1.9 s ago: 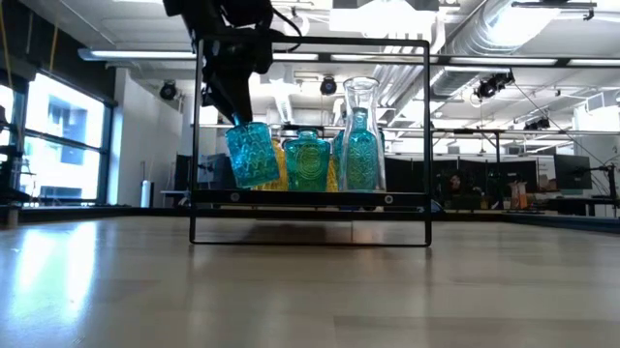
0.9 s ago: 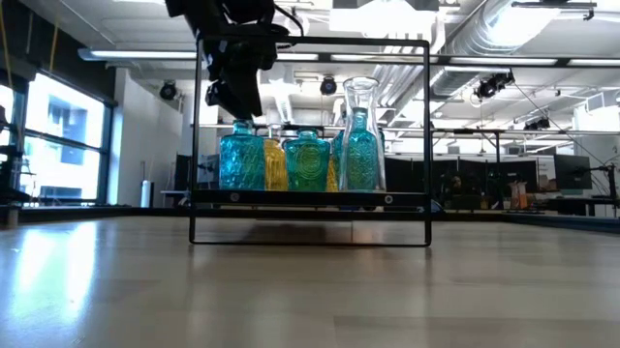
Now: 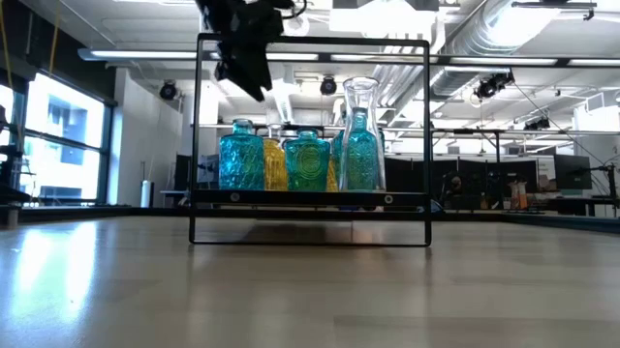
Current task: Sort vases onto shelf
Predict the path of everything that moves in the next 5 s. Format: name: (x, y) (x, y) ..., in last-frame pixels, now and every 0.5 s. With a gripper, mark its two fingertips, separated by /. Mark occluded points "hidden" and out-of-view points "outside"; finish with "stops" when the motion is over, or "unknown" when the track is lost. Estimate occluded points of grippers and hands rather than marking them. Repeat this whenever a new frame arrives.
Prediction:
teal patterned glass vase: (242, 158) (242, 158) (242, 158) (242, 158) (242, 158) (245, 158) (249, 158) (254, 159) stops
robot's left gripper: (264, 101)/(271, 93) (201, 86)/(201, 86) (195, 118)/(195, 118) (216, 124)/(216, 124) (219, 125)/(219, 125) (224, 137)/(224, 137) (233, 137)/(233, 137) (239, 137)/(239, 137) (245, 134)/(245, 134) (240, 136)/(240, 136) (239, 137)/(239, 137)

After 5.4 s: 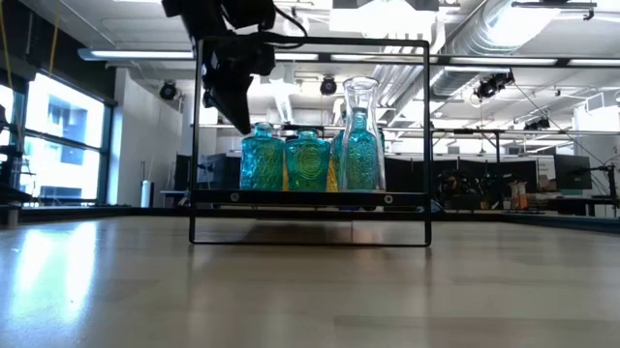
robot's left gripper: (248, 134)/(248, 134) (213, 113)/(213, 113) (176, 1)/(176, 1) outside outside (163, 1)/(163, 1) (166, 8)/(165, 7) (156, 14)/(156, 14) (143, 22)/(143, 22) stops

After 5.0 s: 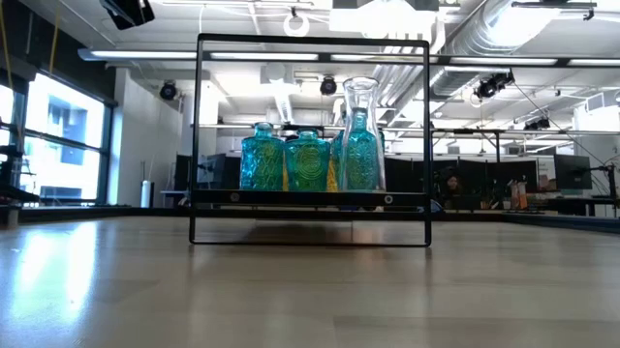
clear faceted conical vase: hidden hidden hidden hidden hidden hidden hidden hidden hidden (580, 109) (454, 28)
robot's left gripper: (141, 26)/(141, 26) (143, 27)/(143, 27) (143, 27)/(142, 27) (140, 29)/(140, 28) (140, 29)/(140, 28) (140, 29)/(140, 28) (140, 29)/(140, 28) (141, 29)/(141, 29) (141, 29)/(141, 29) (148, 35)/(148, 35) (153, 39)/(153, 39)

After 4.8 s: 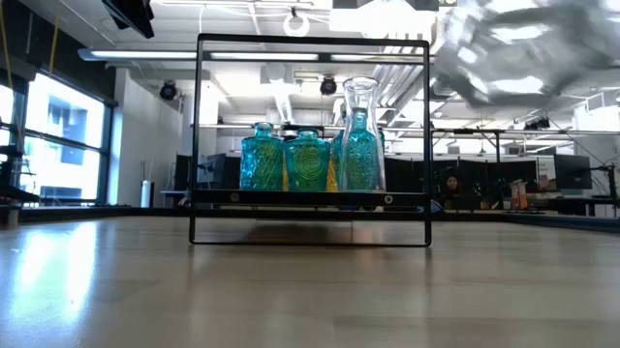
clear faceted conical vase: (528, 34) (343, 19) (315, 6) (299, 21) (287, 43) (307, 81) (279, 91) (289, 117) (298, 143) (291, 141) (293, 146)
robot's left gripper: (151, 38)/(151, 38) (153, 39)/(153, 39) (156, 41)/(156, 41) (156, 41)/(156, 41) (159, 43)/(159, 43) (163, 43)/(163, 43) (169, 40)/(169, 40) (169, 40)/(170, 40) (163, 32)/(163, 32) stops
robot's right gripper: outside outside outside outside (314, 4)/(314, 5) (327, 40)/(327, 40) (305, 51)/(305, 51) (297, 87)/(297, 87) (309, 102)/(309, 102) (305, 99)/(305, 99) (307, 106)/(307, 106)

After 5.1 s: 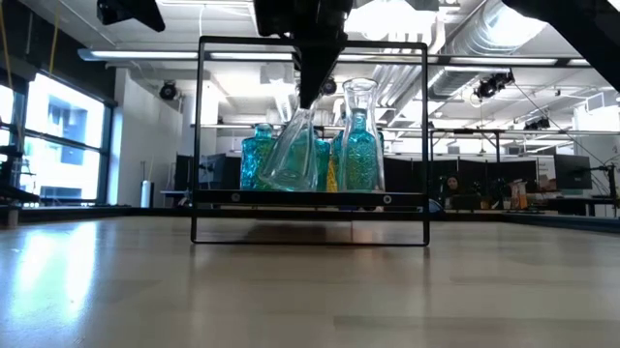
robot's left gripper: (163, 31)/(163, 31) (163, 31)/(163, 31) (163, 31)/(163, 31) (163, 31)/(163, 31) (162, 30)/(162, 30) outside (35, 17)/outside outside outside outside outside
robot's right gripper: (306, 106)/(306, 106) (306, 106)/(306, 108) (305, 103)/(304, 107) (305, 91)/(304, 99) (307, 48)/(308, 59) outside outside outside outside stops

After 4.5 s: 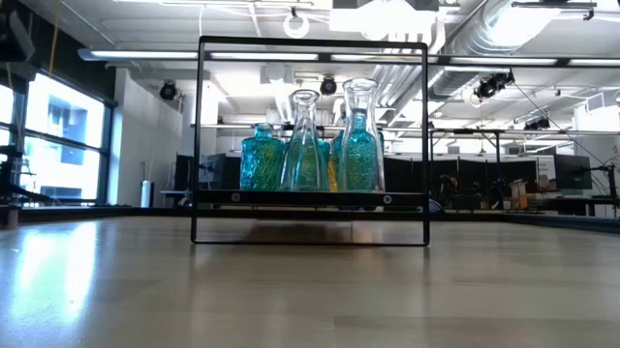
robot's left gripper: outside outside outside outside outside outside outside outside outside outside (55, 129)/(30, 118)

